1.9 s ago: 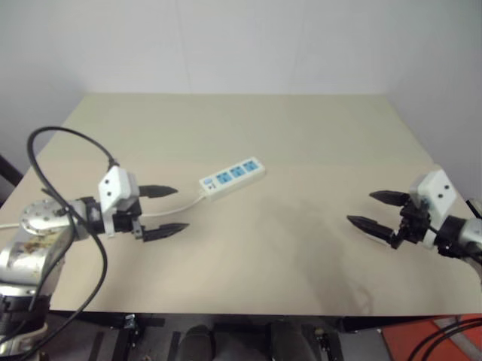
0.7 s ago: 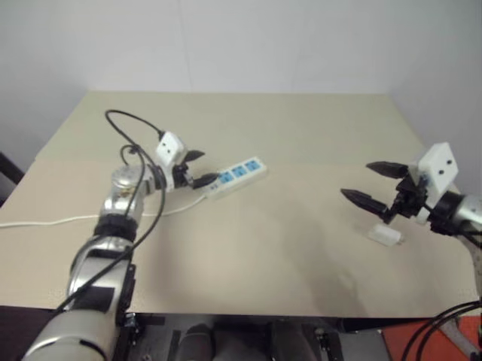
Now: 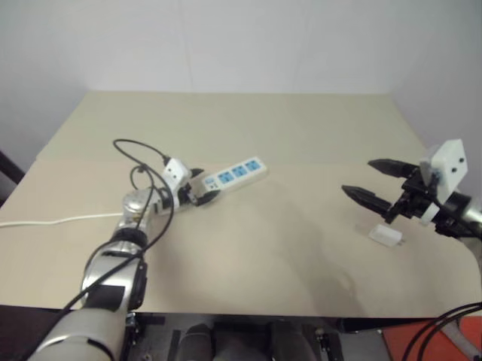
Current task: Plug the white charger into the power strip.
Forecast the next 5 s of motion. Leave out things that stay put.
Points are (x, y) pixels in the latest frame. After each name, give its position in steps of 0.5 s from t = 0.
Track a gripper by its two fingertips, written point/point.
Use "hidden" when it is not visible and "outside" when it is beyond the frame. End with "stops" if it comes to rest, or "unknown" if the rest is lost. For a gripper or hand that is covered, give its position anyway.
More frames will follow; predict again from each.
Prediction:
white power strip with blue sockets: (234, 178) (234, 178) (233, 174) (257, 202) (262, 224) (269, 224) (271, 225) (272, 227) (274, 235) stops
left gripper: (205, 170)/(221, 190) (206, 178)/(222, 197) (205, 178)/(221, 195) (223, 199)/(234, 222) (228, 214)/(233, 246) (237, 211)/(241, 242) (244, 211)/(248, 242) (246, 213)/(249, 241) (248, 220)/(250, 247) stops
right gripper: (368, 162)/(341, 187) (371, 157)/(344, 182) (369, 159)/(341, 184) (372, 159)/(344, 183) (366, 160)/(339, 184) (366, 163)/(339, 187) (368, 162)/(341, 187) (371, 163)/(344, 187) (393, 182)/(368, 203) (389, 213)/(371, 234) (385, 224)/(371, 245)

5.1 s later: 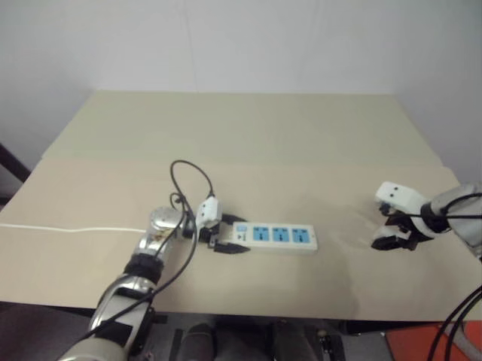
white power strip with blue sockets: (275, 237) (270, 236) (269, 236) (267, 236) stops
white charger: (391, 238) (383, 236) (321, 189) (274, 178) (259, 199) (248, 214) (246, 214) (244, 215) (241, 220) (243, 220) (248, 222)
left gripper: (249, 222)/(251, 249) (245, 222)/(248, 249) (243, 221)/(246, 249) (241, 221)/(244, 249) (238, 221)/(242, 249) stops
right gripper: (384, 225)/(371, 246) (377, 226)/(365, 241) (314, 181)/(306, 193) (267, 170)/(261, 180) (253, 190)/(247, 200) (242, 204)/(237, 214) (240, 205)/(234, 215) (238, 205)/(232, 216) (236, 210)/(230, 220) (238, 210)/(232, 221) (242, 211)/(236, 223)

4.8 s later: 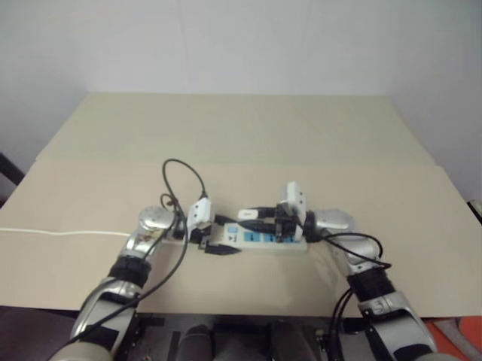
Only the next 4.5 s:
white power strip with blue sockets: (265, 237) (262, 237) (260, 237) (261, 238) (259, 238) (255, 238) (255, 238) (255, 238) (258, 236) (260, 235)
right gripper: (242, 211)/(236, 223) (242, 212)/(236, 225) (243, 213)/(236, 227) (245, 214)/(239, 229) (244, 215)/(237, 230) (240, 215)/(233, 229) (240, 215)/(233, 230) (237, 215)/(232, 237) (253, 211)/(250, 238) (275, 203)/(271, 232)

